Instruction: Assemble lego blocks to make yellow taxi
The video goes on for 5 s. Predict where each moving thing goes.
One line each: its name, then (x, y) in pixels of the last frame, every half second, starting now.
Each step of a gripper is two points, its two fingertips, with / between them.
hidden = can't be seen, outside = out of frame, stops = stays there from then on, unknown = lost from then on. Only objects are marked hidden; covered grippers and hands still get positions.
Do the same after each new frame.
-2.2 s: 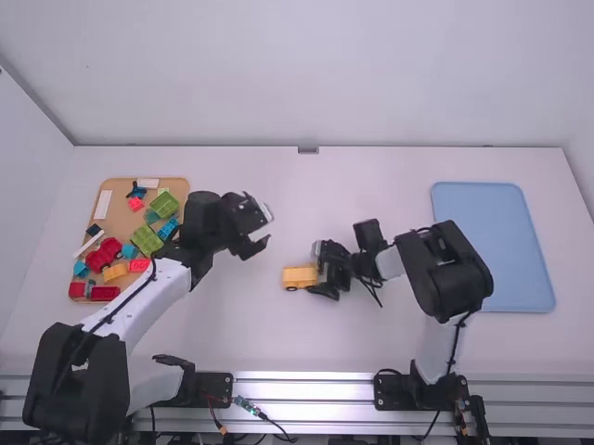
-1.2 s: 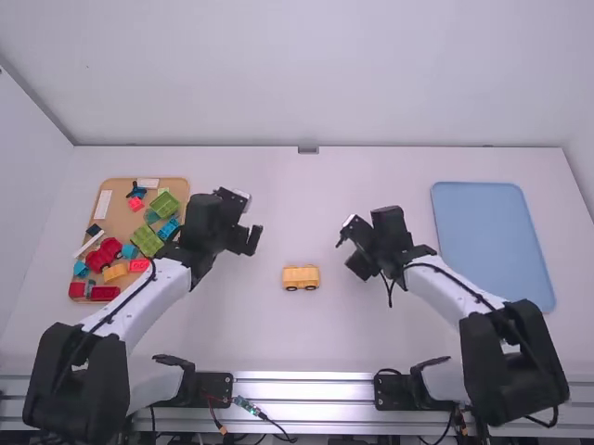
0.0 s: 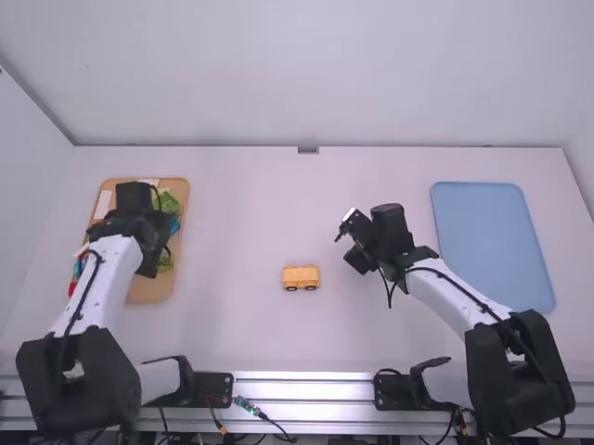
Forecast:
yellow lego roof block: hidden hidden (115, 273) (115, 273) (115, 273) hidden hidden hidden hidden hidden (188, 223)
robot's left gripper: (153, 262)/(169, 225) (126, 279)/(123, 242) (113, 278)/(109, 245) (112, 283)/(110, 249) (115, 280)/(112, 253) (119, 279)/(117, 262) (118, 279)/(116, 264) (120, 279)/(119, 270) (122, 277)/(121, 267) (114, 265)/(114, 255) (143, 245)/(148, 235)

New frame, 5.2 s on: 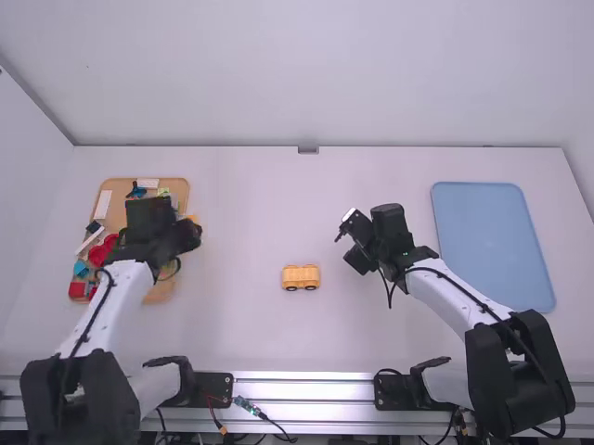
yellow lego roof block: (188, 223) (248, 259) (253, 267) (258, 275) (260, 279) stops
robot's left gripper: (188, 234)/(197, 230) (240, 259)/(245, 267) (252, 274)/(253, 283) (254, 269)/(253, 278) (255, 272)/(255, 281) (255, 277)/(254, 286) (256, 260)/(256, 295) (260, 258)/(259, 294) (260, 258)/(259, 295) (262, 266)/(263, 296) (260, 263)/(261, 289)
robot's right gripper: (349, 251)/(374, 222) (349, 251)/(373, 223) (340, 256)/(362, 226) (330, 277)/(339, 241) (316, 292)/(319, 255) (309, 290)/(313, 254) (305, 294)/(308, 259) stops

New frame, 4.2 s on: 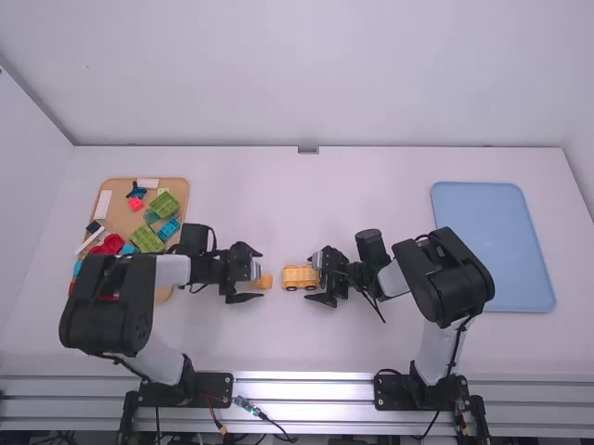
yellow lego roof block: (261, 281) (261, 281) (261, 281) (261, 281) (261, 281) (261, 280) (262, 279) (262, 274) (263, 269) (270, 267) (280, 268)
robot's left gripper: (263, 257)/(263, 294) (261, 261)/(262, 287) (260, 263)/(260, 289) (260, 269)/(260, 290) (260, 271)/(260, 288) (260, 272)/(260, 287) (263, 275)/(263, 292) (263, 278)/(263, 284) (263, 273)/(264, 279) (263, 257)/(265, 264) (281, 265)/(282, 272)
robot's right gripper: (305, 295)/(308, 260) (305, 295)/(308, 260) (305, 295)/(308, 260) (305, 295)/(308, 260) (305, 295)/(308, 260) (305, 295)/(308, 260) (305, 295)/(308, 260) (305, 295)/(308, 260) (305, 295)/(307, 260) (301, 291)/(302, 257) (295, 285)/(296, 269)

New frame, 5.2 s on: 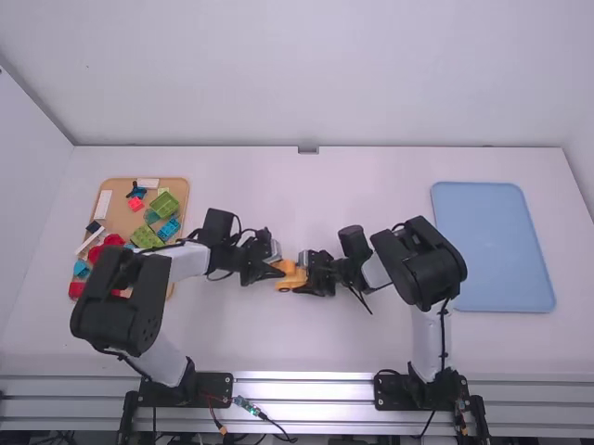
yellow lego roof block: (283, 268) (286, 269) (290, 270) stops
robot's left gripper: (284, 264)/(284, 271) (290, 267)/(291, 275) (291, 266)/(292, 274) (295, 267)/(296, 275) (295, 267)/(296, 275) (296, 267)/(296, 275) (296, 267)/(297, 275) (296, 266)/(297, 275) (294, 265)/(296, 281) (293, 263)/(296, 282) (282, 243)/(290, 279)

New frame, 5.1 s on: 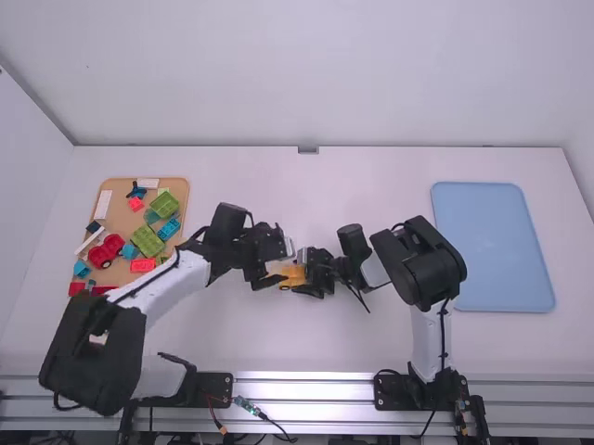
yellow lego car base with wheels: (294, 276) (293, 276) (314, 262) (365, 240) (444, 224) (473, 238) stops
yellow lego roof block: (292, 273) (291, 273) (313, 256) (367, 233) (448, 218) (479, 234) (480, 240) (478, 238) hidden (477, 238) (477, 238)
robot's left gripper: (280, 240)/(287, 277) (239, 238)/(251, 274) (238, 237)/(252, 274) (236, 239)/(253, 274) (236, 239)/(253, 274) (236, 239)/(253, 274) (236, 239)/(253, 274) (235, 236)/(253, 269) (238, 236)/(261, 261) (239, 223)/(271, 236) (227, 231)/(264, 235)
robot's right gripper: (293, 288)/(294, 263) (291, 288)/(292, 262) (292, 284)/(293, 265) (351, 237)/(362, 220) (446, 222)/(467, 216) (471, 236)/(493, 236) (462, 238)/(488, 239) (449, 238)/(484, 239) (463, 226)/(505, 229) (418, 213)/(460, 214) (355, 242)/(392, 229)

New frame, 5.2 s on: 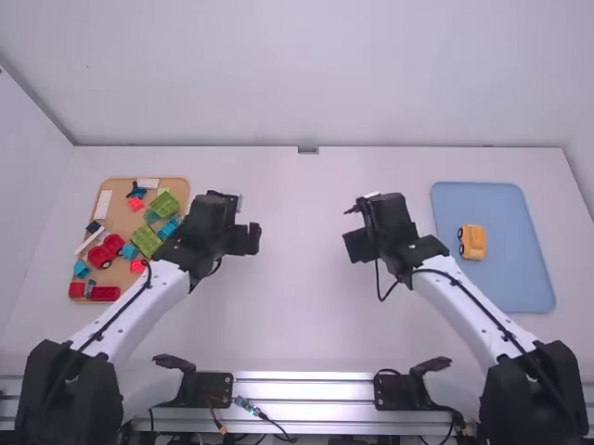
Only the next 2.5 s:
robot's left gripper: (224, 227)/(259, 231) (190, 226)/(218, 227) (195, 264)/(208, 265) (200, 269)/(201, 269) (195, 259)/(195, 259) (192, 255)/(192, 255)
robot's right gripper: (349, 239)/(384, 226) (385, 228)/(413, 225) (412, 253)/(426, 254) (416, 271)/(417, 271) (423, 260)/(423, 260) (428, 255)/(428, 255)

